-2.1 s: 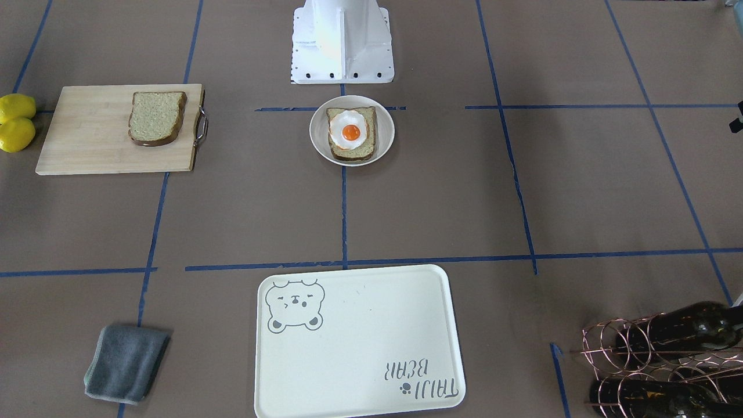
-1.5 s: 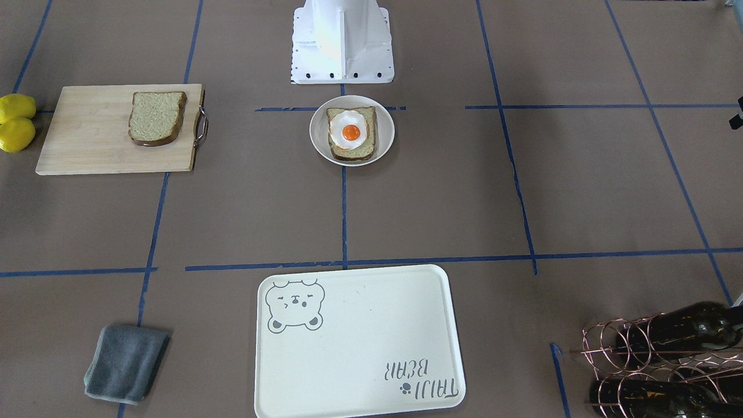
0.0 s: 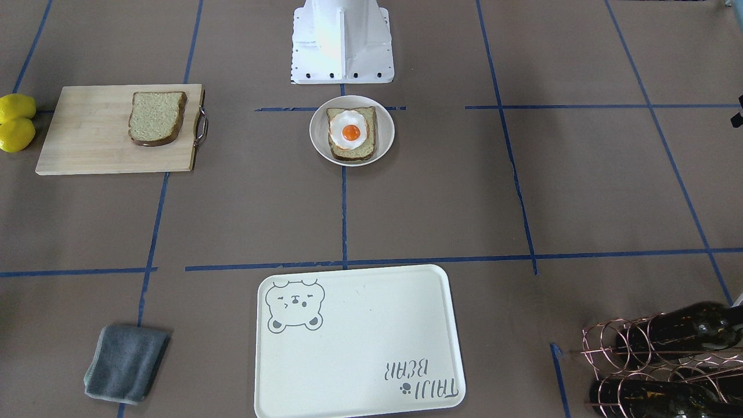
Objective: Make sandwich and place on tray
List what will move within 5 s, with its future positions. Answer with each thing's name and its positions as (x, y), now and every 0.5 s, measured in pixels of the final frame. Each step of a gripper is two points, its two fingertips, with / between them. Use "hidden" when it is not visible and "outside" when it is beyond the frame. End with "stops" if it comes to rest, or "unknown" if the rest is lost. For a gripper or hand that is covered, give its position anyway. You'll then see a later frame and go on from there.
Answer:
plain bread slice: (157, 117) (157, 117) (157, 117) (157, 117) (157, 117) (158, 117) (159, 117) (161, 116) (165, 111) (169, 108) (207, 110)
robot's right gripper: outside (45, 136)/(4, 152) (114, 133)/(77, 145) (135, 118)/(101, 127) (142, 116)/(116, 122) (143, 117)/(125, 122) (142, 118)/(132, 121) (138, 119)/(137, 119) (141, 110)/(141, 111) (142, 104)/(142, 104) (171, 109)/(171, 110)

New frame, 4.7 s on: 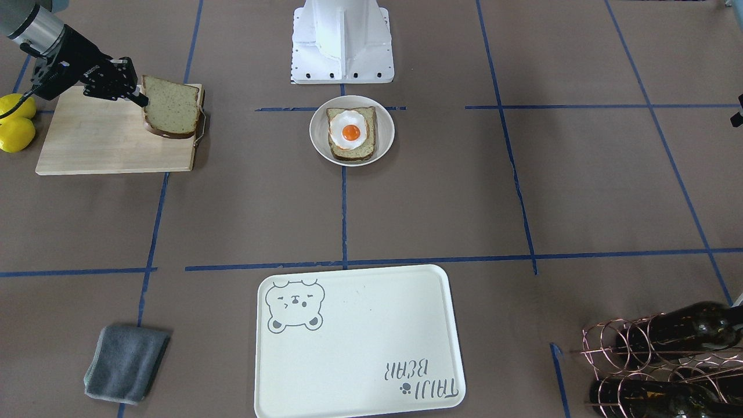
plain bread slice: (171, 107) (225, 111) (279, 115) (328, 111) (353, 106) (352, 112) (350, 117) stops
robot's left gripper: outside/(733, 125) outside/(733, 125) outside/(733, 125) outside/(733, 126) outside/(733, 126) outside/(733, 126) outside/(733, 126) outside/(733, 126) outside/(737, 134) outside/(741, 145) outside/(720, 147)
robot's right gripper: (149, 105)/(149, 105) (186, 114)/(186, 115) (252, 121)/(251, 121) (322, 105)/(321, 105) (337, 104)/(337, 105) (333, 114)/(333, 114) (334, 121)/(328, 123) (333, 123)/(302, 133) (277, 152)/(237, 163) (159, 164)/(113, 181) (30, 145)/outside

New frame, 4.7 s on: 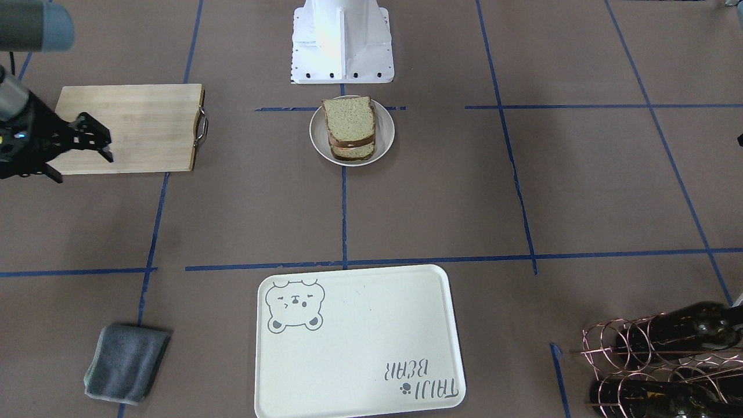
robot's left gripper: outside/(741, 145) (737, 169)/(690, 151) (624, 169)/(584, 151) (530, 158)/(494, 142) (454, 148)/(420, 138) (419, 144)/(387, 138) (406, 142)/(387, 139) (398, 135)/(382, 132) (393, 133)/(382, 131) (388, 132)/(386, 131) (386, 128)/(384, 127)
robot's right gripper: (113, 160)/(66, 178) (3, 137)/outside outside outside outside stops

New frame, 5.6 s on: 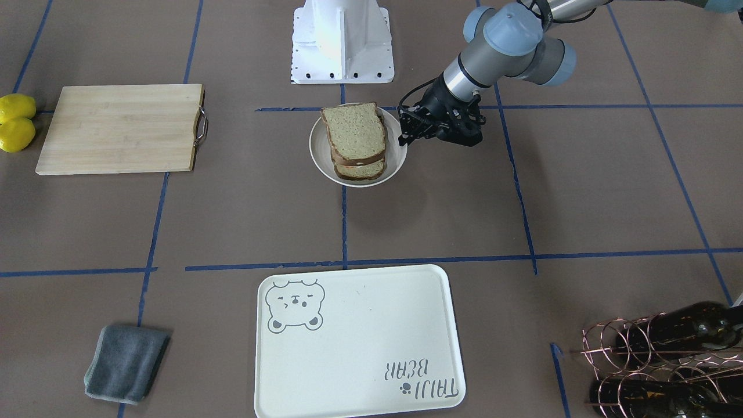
plain bread slice: (354, 134) (339, 190) (323, 246) (332, 278) (347, 304) (356, 323) stops
white round plate: (358, 145) (346, 202) (334, 259) (344, 293) (358, 320) (369, 338) stops
egg-topped bread slice: (358, 149) (346, 206) (334, 263) (344, 295) (358, 322) (368, 340) stops
robot's left gripper: (400, 144)/(398, 144) (399, 185)/(397, 184) (387, 249)/(385, 249) (397, 300)/(396, 300) (418, 323)/(417, 324) (420, 329)/(417, 329) (424, 329)/(409, 330) (435, 327)/(390, 328) (452, 302)/(403, 299) (537, 257)/(485, 246) (659, 234)/(602, 218)

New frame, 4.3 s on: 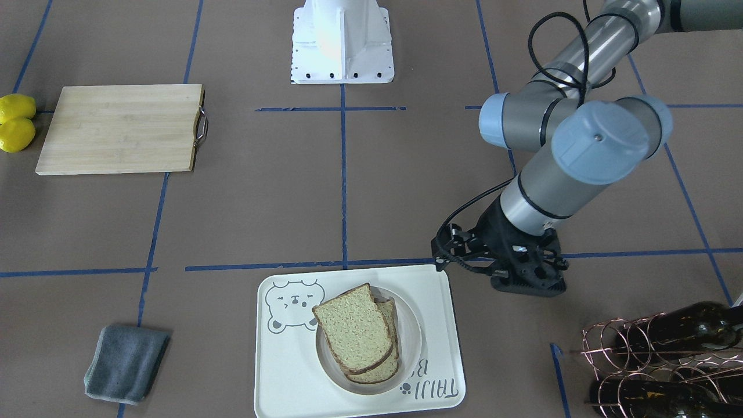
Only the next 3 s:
robot's left gripper: (484, 278)/(434, 272) (601, 242)/(546, 228) (712, 226)/(655, 210) outside/(716, 180) outside/(739, 142) outside outside

